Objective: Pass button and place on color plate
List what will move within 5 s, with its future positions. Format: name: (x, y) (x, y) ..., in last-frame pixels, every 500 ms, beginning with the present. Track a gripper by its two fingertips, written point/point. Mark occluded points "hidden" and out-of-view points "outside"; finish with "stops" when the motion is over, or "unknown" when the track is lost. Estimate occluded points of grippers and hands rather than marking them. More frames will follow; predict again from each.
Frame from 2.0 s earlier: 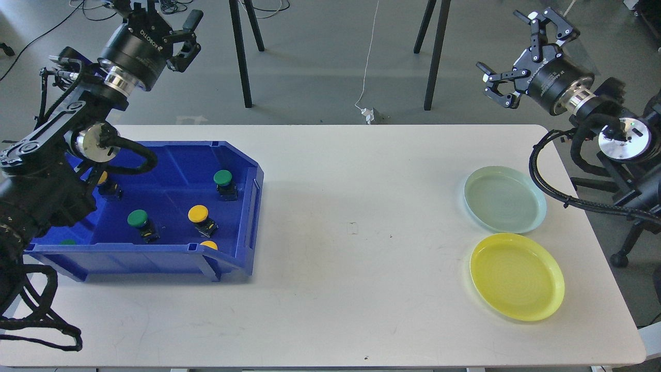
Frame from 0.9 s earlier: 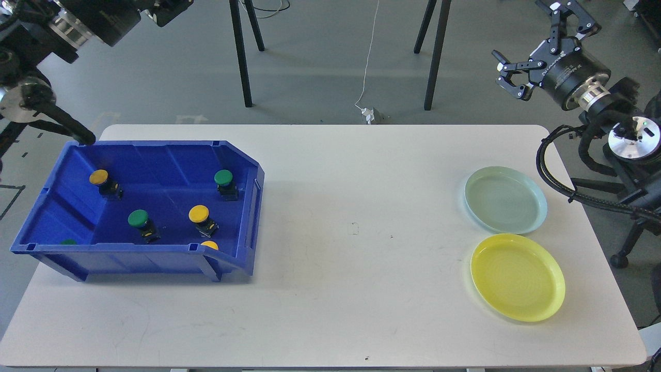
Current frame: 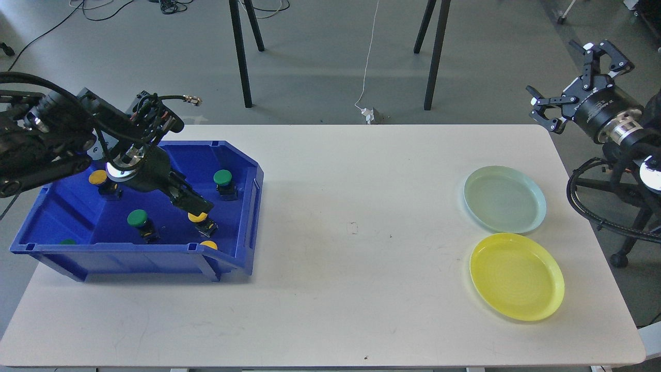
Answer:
yellow push button: (202, 220) (202, 220) (202, 220) (202, 220) (203, 220) (203, 209) (252, 68) (315, 68) (329, 76) stops
robot's left gripper: (204, 203)/(177, 177) (201, 217)/(173, 194) (204, 223)/(176, 201) (205, 226)/(183, 210) (202, 221)/(188, 211) (195, 203)/(192, 202) (226, 49)/(224, 51) (314, 76)/(313, 80) stops
robot's right gripper: (570, 43)/(530, 85) (569, 49)/(530, 90) (569, 58)/(530, 98) (568, 66)/(530, 105) (568, 67)/(530, 106) (569, 66)/(531, 106) (536, 52)/(497, 95) (436, 28)/(414, 80) (353, 49)/(341, 100) (332, 46)/(321, 90) (333, 45)/(324, 79)

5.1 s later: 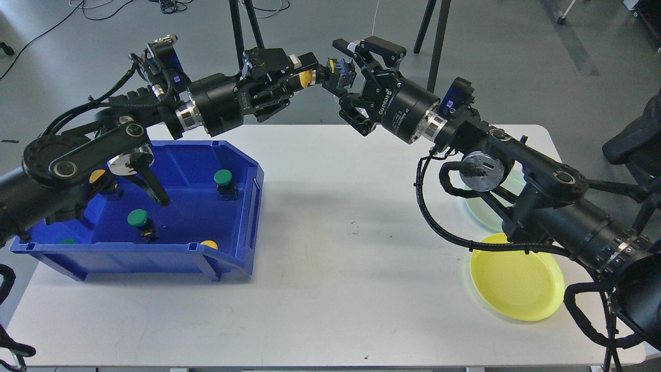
yellow push button: (326, 74) (376, 87) (446, 107) (536, 178) (529, 212) (523, 247) (518, 268) stops
green push button: (143, 225) (143, 225) (143, 225) (143, 225) (143, 225) (143, 225) (143, 225) (149, 216) (199, 135) (258, 100) (302, 99)
robot's left gripper: (311, 73)/(310, 78) (309, 67)/(307, 82) (284, 38)/(288, 80) (224, 90)/(205, 105) (175, 214)/(144, 199) (147, 218)/(113, 204) (147, 224)/(116, 213) (133, 221)/(131, 220) (181, 135)/(178, 136) (295, 85)/(293, 87) (303, 101)/(302, 103)
robot's right gripper: (332, 47)/(324, 76) (327, 62)/(327, 65) (362, 58)/(362, 59) (562, 184)/(562, 185) (565, 260)/(565, 266) (560, 242)/(553, 283) (555, 240)/(548, 282) (557, 241)/(549, 283) (570, 177)/(552, 219) (448, 73)/(430, 122) (352, 68)/(345, 118)

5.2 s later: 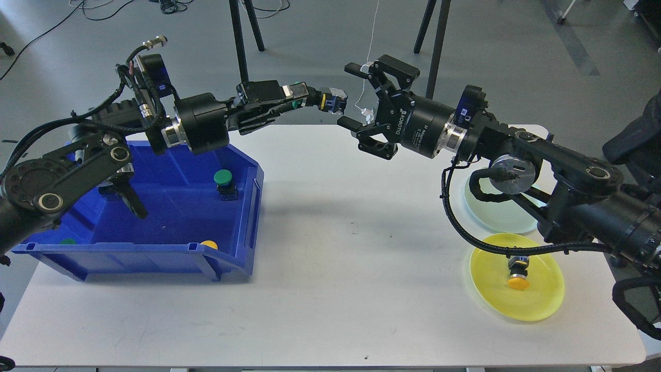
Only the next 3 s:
green push button: (321, 99) (327, 96) (331, 94) (356, 84) (508, 158) (526, 191) (530, 196)
robot's left gripper: (302, 100)/(300, 102) (306, 97)/(305, 100) (306, 96)/(302, 103) (300, 85)/(290, 108) (296, 78)/(289, 105) (296, 77)/(289, 104) (221, 13)/(242, 61)
robot's right gripper: (345, 70)/(339, 118) (326, 76)/(322, 105) (326, 89)/(326, 90) (359, 79)/(358, 79) (520, 156)/(520, 156) (545, 179)/(516, 209) (521, 75)/(483, 115)

